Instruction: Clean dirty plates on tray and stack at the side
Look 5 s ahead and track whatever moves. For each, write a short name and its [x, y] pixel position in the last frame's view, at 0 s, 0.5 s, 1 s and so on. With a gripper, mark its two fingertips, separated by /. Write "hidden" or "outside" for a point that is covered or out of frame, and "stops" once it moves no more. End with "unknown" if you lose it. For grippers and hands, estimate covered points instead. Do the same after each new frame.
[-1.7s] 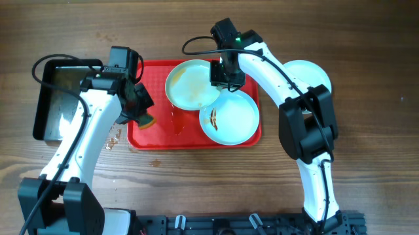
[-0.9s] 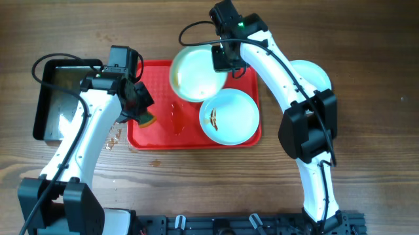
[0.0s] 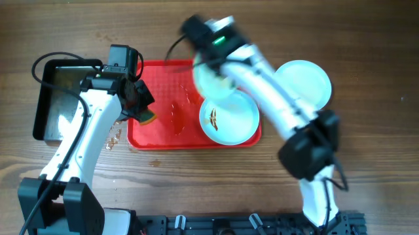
pale blue plate with yellow smear: [215, 74] [277, 53] [289, 69] [302, 84] stops
pale blue plate: [229, 116] [229, 116] [229, 116] [229, 116] [229, 116] [229, 116] [216, 109] [200, 106] [191, 108] [187, 111] [185, 112]
green and orange sponge: [144, 115] [148, 113] [153, 111] [158, 109] [164, 110] [164, 112] [165, 112] [173, 112] [182, 116] [176, 105] [175, 115]
robot's left gripper: [140, 105]/[140, 105] [140, 105]/[140, 105] [141, 103]/[141, 103] [153, 99]/[153, 99] [164, 102]/[164, 102] [164, 104]/[164, 104] [164, 105]/[164, 105] [174, 100]/[174, 100] [193, 106]/[193, 106] [161, 94]/[161, 94] [189, 116]/[189, 116]
robot's right gripper: [245, 56]/[245, 56] [345, 91]/[346, 91] [308, 91]/[318, 98] [219, 89]/[248, 89] [227, 108]/[248, 106] [249, 129]/[260, 131] [243, 126]/[252, 129] [221, 112]/[222, 112] [219, 113]/[219, 113] [215, 115]/[215, 115] [214, 116]/[215, 116]

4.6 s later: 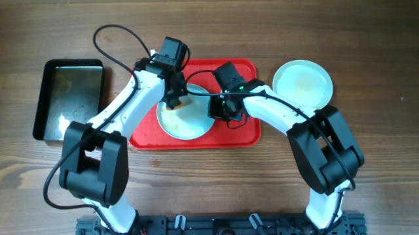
pale blue plate: [186, 112] [185, 112] [192, 104] [229, 67] [243, 56] [272, 66] [303, 86] stops
green and orange sponge: [174, 100] [175, 120] [157, 104] [153, 117] [154, 116] [155, 116] [146, 114] [101, 107] [69, 100] [65, 98] [65, 97]
robot's left gripper: [169, 89]/[169, 89] [175, 114]/[175, 114] [147, 94]/[147, 94] [148, 106]/[148, 106] [150, 105]/[150, 105] [150, 106]/[150, 106] [151, 104]/[151, 104] [80, 68]/[81, 67] [60, 95]/[67, 86] [92, 70]/[110, 48] [93, 70]/[111, 48]
robot's right gripper: [215, 115]/[215, 115] [213, 116]/[214, 116] [216, 116]/[216, 116] [258, 61]/[258, 61] [273, 36]/[273, 36] [338, 56]/[338, 57] [320, 79]/[347, 95] [216, 102]/[244, 106] [176, 119]/[205, 119] [233, 136]/[270, 133] [236, 126]/[275, 124]

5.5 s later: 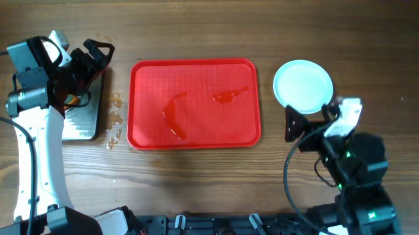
robot's left gripper: [93, 70]/[111, 48] [93, 70]/[112, 48] [93, 70]/[112, 48] [93, 70]/[112, 48] [93, 70]/[112, 48] [115, 99]/[139, 81] [126, 126]/[156, 120] [126, 128]/[155, 127] [118, 125]/[148, 124] [113, 125]/[147, 126] [111, 124]/[147, 127]
robot's right gripper: [287, 106]/[322, 105] [295, 120]/[327, 116] [294, 121]/[327, 116] [297, 120]/[333, 117] stops

